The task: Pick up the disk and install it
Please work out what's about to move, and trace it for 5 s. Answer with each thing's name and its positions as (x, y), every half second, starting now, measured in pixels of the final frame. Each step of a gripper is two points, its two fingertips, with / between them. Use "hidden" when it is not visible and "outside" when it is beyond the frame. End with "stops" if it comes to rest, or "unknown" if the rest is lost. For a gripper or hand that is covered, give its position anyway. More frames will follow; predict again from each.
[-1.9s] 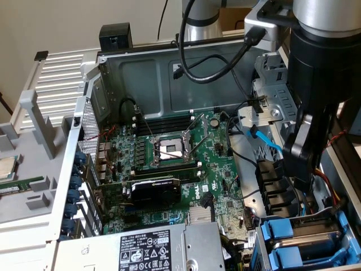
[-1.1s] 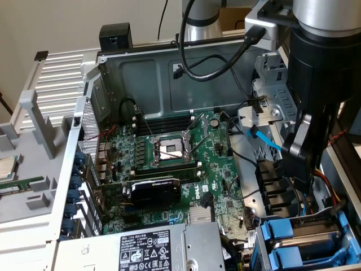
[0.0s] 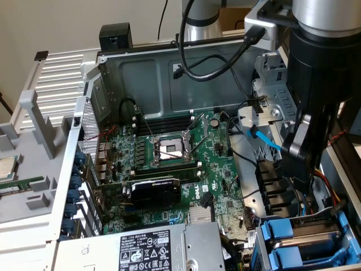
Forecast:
black robot gripper: (302, 191)/(302, 182) (301, 193)/(302, 180) (301, 194)/(302, 180) (300, 194)/(302, 179) (300, 195)/(302, 178) (300, 195)/(302, 178) (301, 191)/(303, 174) (303, 183)/(305, 167) (305, 175)/(307, 160) (308, 168)/(309, 153) (310, 163)/(311, 148)

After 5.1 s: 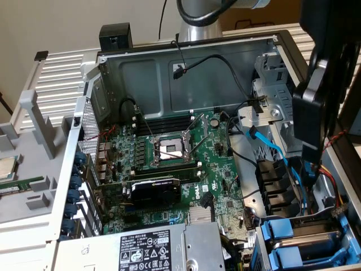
black robot gripper: (311, 163)/(312, 147) (315, 156)/(315, 140) (318, 152)/(319, 137) (321, 154)/(322, 139) (323, 157)/(323, 141) (324, 161)/(324, 145) (325, 164)/(325, 148) (326, 168)/(326, 151) (328, 171)/(328, 154) (329, 174)/(329, 157) (331, 177)/(331, 160)

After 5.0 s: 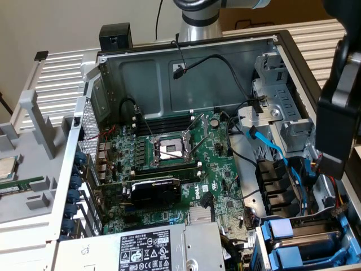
black robot gripper: (331, 177)/(331, 160) (331, 177)/(331, 160) (331, 178)/(331, 161) (332, 179)/(332, 162) (332, 180)/(332, 163) (332, 183)/(332, 164) (332, 185)/(331, 166) (332, 188)/(331, 168) (334, 201)/(329, 165) (334, 204)/(329, 160) (333, 205)/(328, 157)

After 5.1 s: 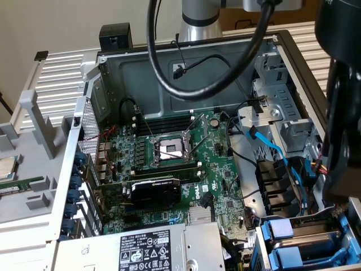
black robot gripper: (333, 205)/(328, 157) (333, 206)/(326, 159) (333, 208)/(325, 160) (332, 209)/(324, 162) (331, 210)/(322, 163) (329, 211)/(321, 163) (334, 219)/(327, 170) (338, 224)/(331, 174) (341, 228)/(335, 177) (340, 230)/(334, 179) (340, 232)/(334, 180)

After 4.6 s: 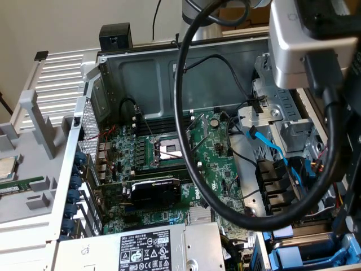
black robot gripper: (340, 231)/(334, 180) (340, 232)/(334, 180) (340, 232)/(333, 181) (340, 232)/(333, 181) (340, 234)/(332, 183) (340, 237)/(331, 186) (340, 239)/(330, 188) (340, 241)/(329, 191) (339, 241)/(327, 190) (339, 238)/(325, 186) (338, 236)/(323, 183)

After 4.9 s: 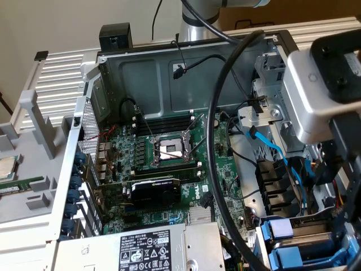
black robot gripper: (338, 236)/(323, 183) (338, 236)/(322, 183) (337, 237)/(322, 184) (337, 238)/(321, 187) (336, 239)/(320, 189) (335, 239)/(320, 190) (335, 239)/(320, 190) (335, 238)/(320, 190) (335, 240)/(322, 191) (337, 241)/(324, 193) (338, 243)/(326, 194)

